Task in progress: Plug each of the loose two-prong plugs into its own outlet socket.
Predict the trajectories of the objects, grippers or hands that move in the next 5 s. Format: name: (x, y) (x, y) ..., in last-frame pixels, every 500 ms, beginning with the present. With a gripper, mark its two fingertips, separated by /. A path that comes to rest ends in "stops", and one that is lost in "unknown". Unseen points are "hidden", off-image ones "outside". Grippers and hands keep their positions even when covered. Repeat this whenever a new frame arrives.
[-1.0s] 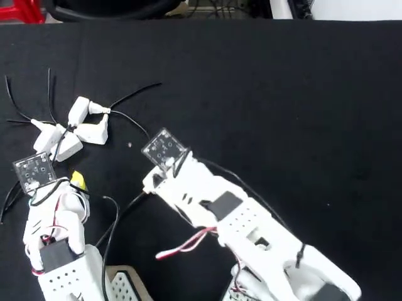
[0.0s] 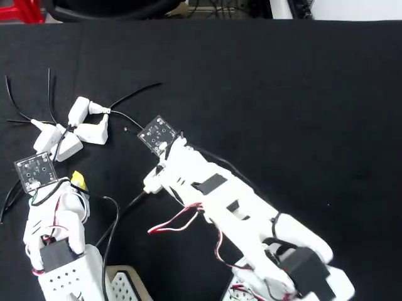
white socket with plug and black wires: (159, 177) (159, 177) (159, 177) (159, 177) (159, 177) (157, 176) (151, 171) (133, 163) (115, 156) (110, 153) (109, 152)
left gripper: (75, 171)/(64, 174) (77, 171)/(65, 174) (88, 172)/(76, 174) (129, 180)/(115, 176) (161, 186)/(144, 176) (167, 179)/(149, 169) (161, 174)/(144, 165) (143, 167)/(125, 161) (124, 161)/(106, 157) (118, 169)/(104, 167) (117, 175)/(106, 173)
right gripper: (157, 172)/(170, 175) (158, 170)/(170, 167) (163, 170)/(172, 161) (186, 160)/(193, 149) (205, 142)/(214, 134) (205, 141)/(214, 133) (202, 137)/(212, 130) (203, 140)/(212, 134) (203, 144)/(211, 137) (217, 163)/(225, 158) (225, 178)/(233, 174)

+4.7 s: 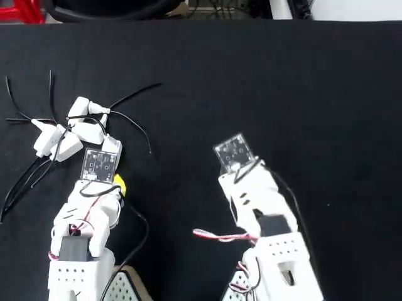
right gripper: (224, 172)/(232, 168) (226, 182)/(234, 177) (227, 192)/(235, 187) (229, 202)/(237, 196) stops

